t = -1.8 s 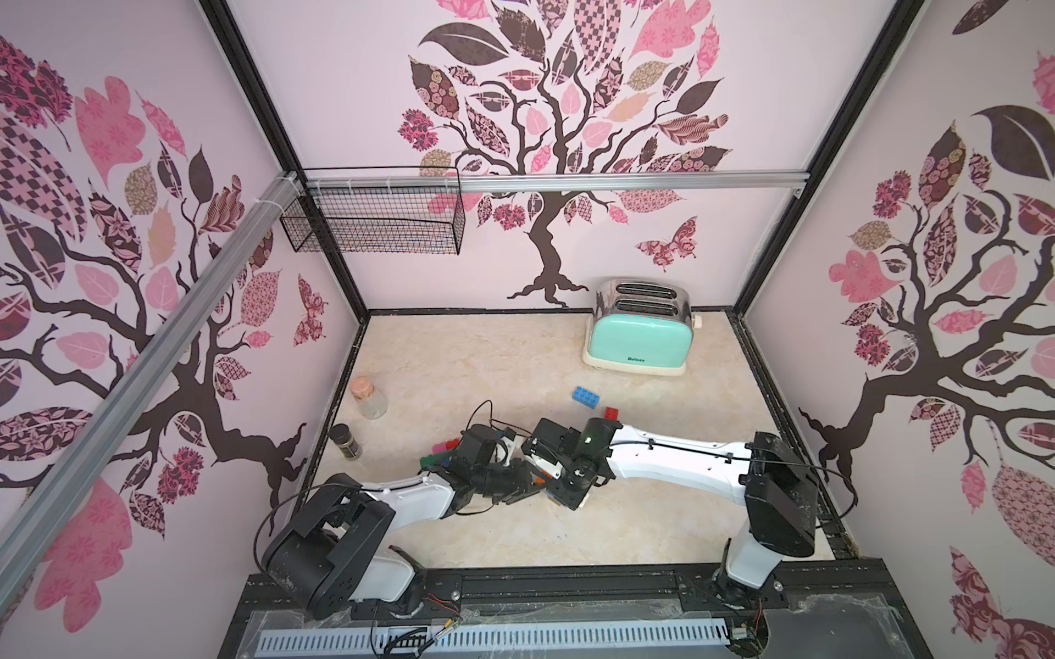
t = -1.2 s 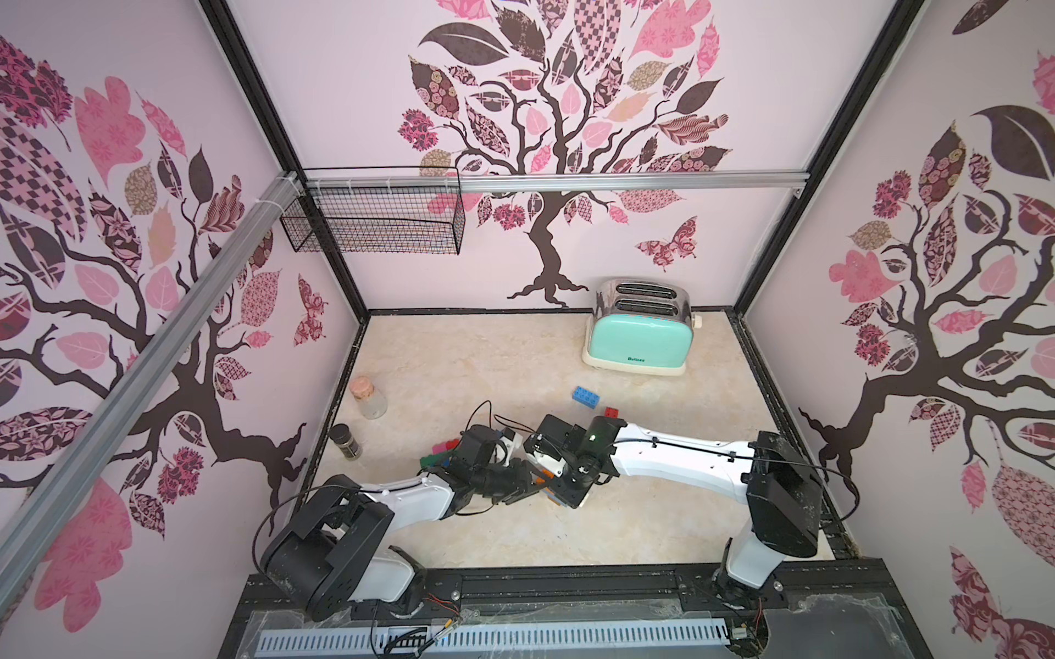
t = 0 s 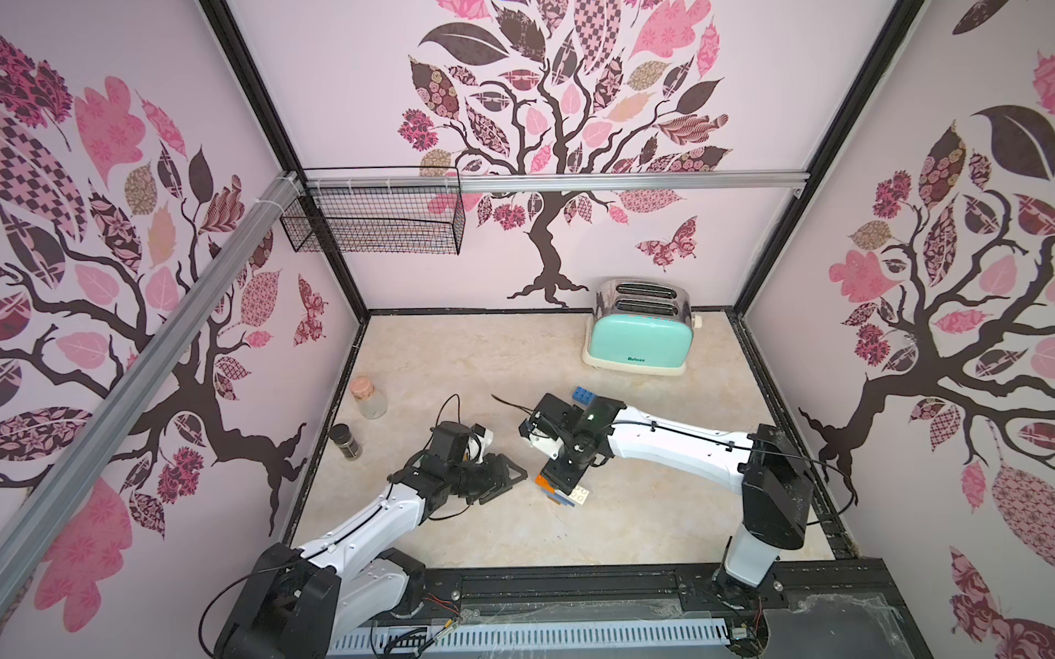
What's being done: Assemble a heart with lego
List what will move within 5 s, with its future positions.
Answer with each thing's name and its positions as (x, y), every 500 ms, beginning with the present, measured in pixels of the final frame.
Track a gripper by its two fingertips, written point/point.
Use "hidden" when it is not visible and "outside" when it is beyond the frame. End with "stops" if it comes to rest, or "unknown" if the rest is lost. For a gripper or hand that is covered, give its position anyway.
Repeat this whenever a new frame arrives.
long light blue lego brick: (585, 397) (585, 397) hidden hidden hidden (557, 397) (538, 452) (545, 468) stops
left gripper: (513, 486)/(527, 474) (511, 476)/(526, 463) (510, 479)/(525, 465) (510, 482)/(524, 469) (503, 477)/(517, 463) (493, 468)/(507, 455) (489, 481)/(502, 468) stops
right gripper: (560, 491)/(574, 483) (588, 415)/(598, 405) (585, 410)/(595, 400) (581, 410)/(591, 400) (574, 412)/(584, 402) (566, 415)/(576, 405) (548, 470)/(558, 460) (553, 487)/(563, 477) (554, 494)/(564, 484) stops

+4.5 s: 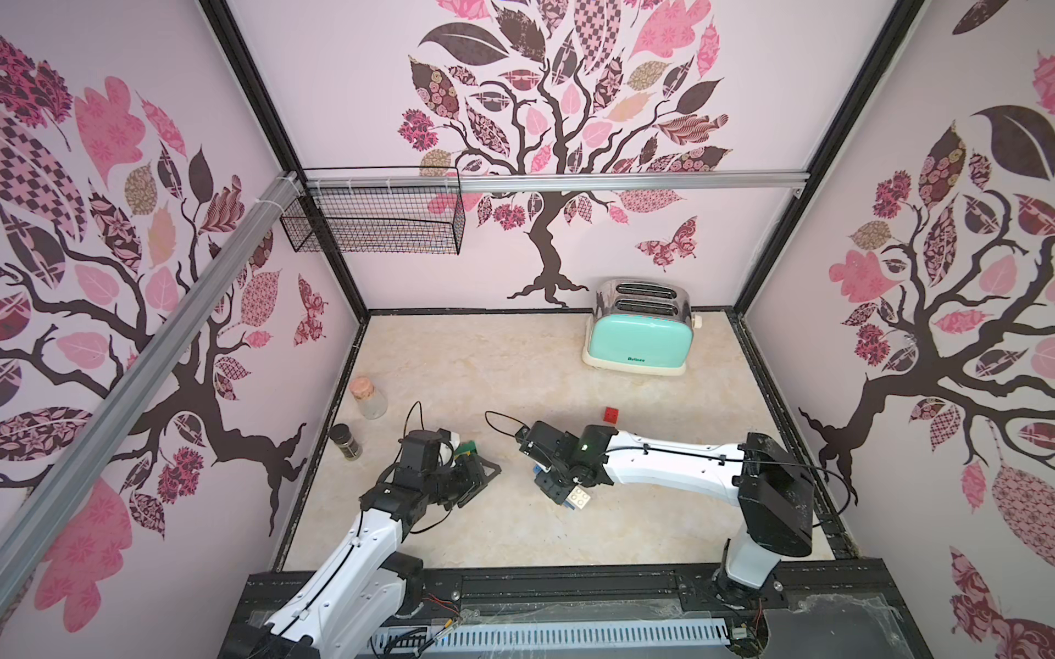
left gripper: (488, 483)/(501, 470) (486, 483)/(499, 470) (493, 484)/(507, 471) (499, 486)/(515, 473) (506, 488)/(523, 474) (511, 486)/(526, 473) (511, 486)/(527, 473) (519, 487)/(534, 474) (549, 489)/(557, 478) stops
right gripper: (554, 499)/(564, 489) (554, 501)/(564, 491) (578, 484)/(589, 474) (601, 467)/(614, 458) (625, 450)/(640, 442) (622, 455)/(638, 445) (625, 453)/(636, 445) (619, 455)/(631, 447) (592, 474)/(603, 466) (585, 494)/(597, 486) (581, 503)/(592, 495)

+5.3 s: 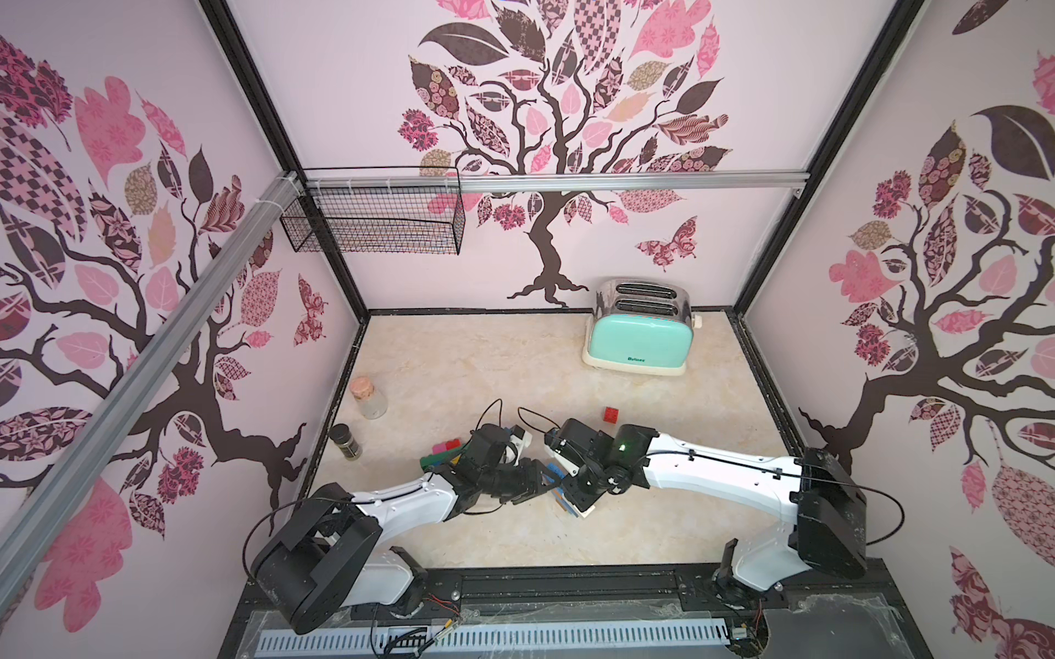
left gripper: (551, 491)/(559, 479) (551, 491)/(559, 479) (541, 492)/(552, 481) (528, 490)/(543, 478) (522, 485)/(537, 474) (517, 483)/(532, 472) stops
right gripper: (577, 507)/(588, 499) (574, 514)/(585, 504) (574, 514)/(586, 504) (574, 511)/(588, 501) (574, 496)/(588, 486) (599, 445)/(614, 435) (601, 428)/(617, 418) (601, 428)/(616, 418) (605, 433)/(617, 423) (602, 429)/(613, 419) (566, 470)/(577, 460)

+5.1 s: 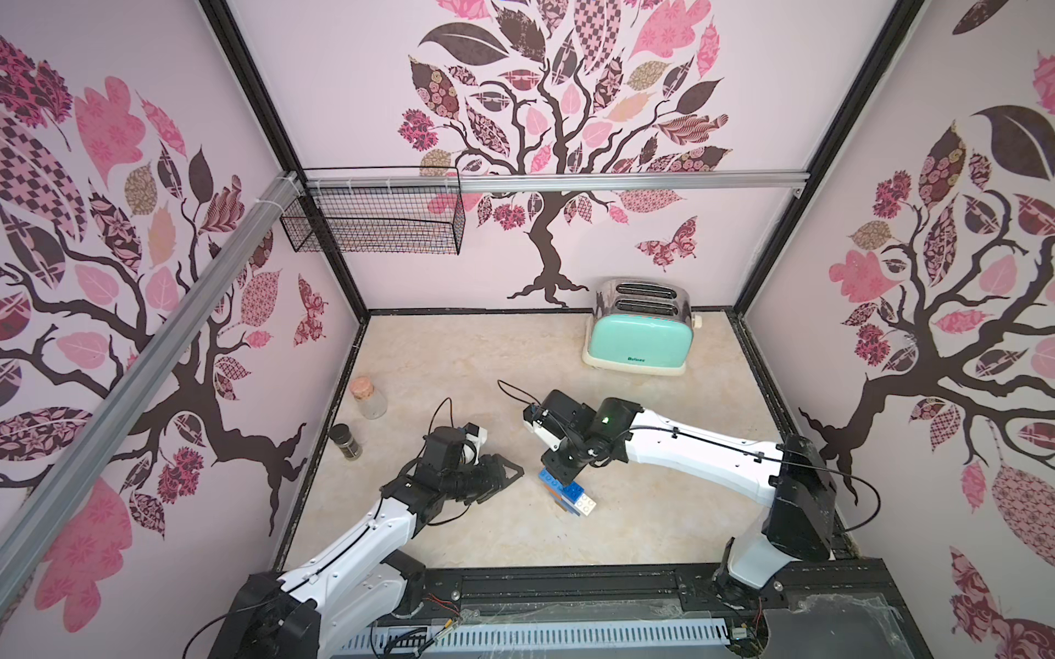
small dark blue lego brick: (572, 491) (572, 491) (572, 492) hidden hidden hidden hidden hidden hidden hidden (590, 473)
right gripper: (557, 481)/(569, 471) (557, 498)/(569, 488) (560, 502)/(571, 492) (559, 508)/(571, 498) (562, 509)/(573, 499) (565, 509)/(577, 499) (565, 509)/(577, 499) (567, 509)/(579, 499) (574, 509)/(588, 499) (580, 493)/(595, 484) (586, 473)/(601, 464)

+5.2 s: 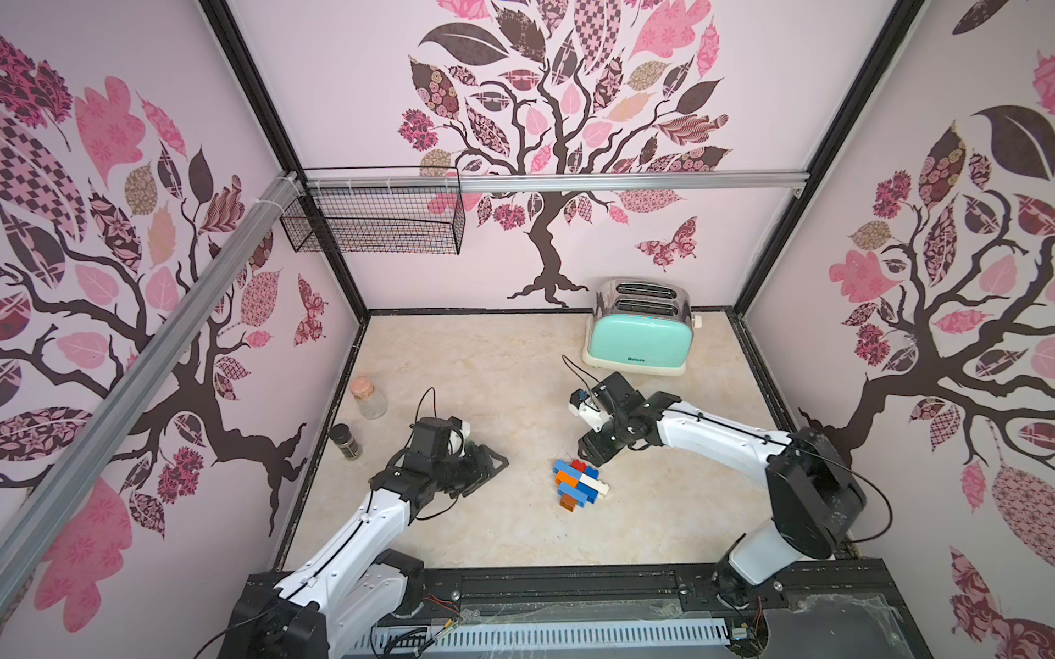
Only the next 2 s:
left gripper: (495, 473)/(508, 461) (454, 444)/(470, 436) (414, 416)/(433, 410) (410, 397)/(431, 392) (411, 394)/(432, 389)
right gripper: (588, 465)/(603, 456) (630, 439)/(641, 425) (671, 414)/(678, 393) stops

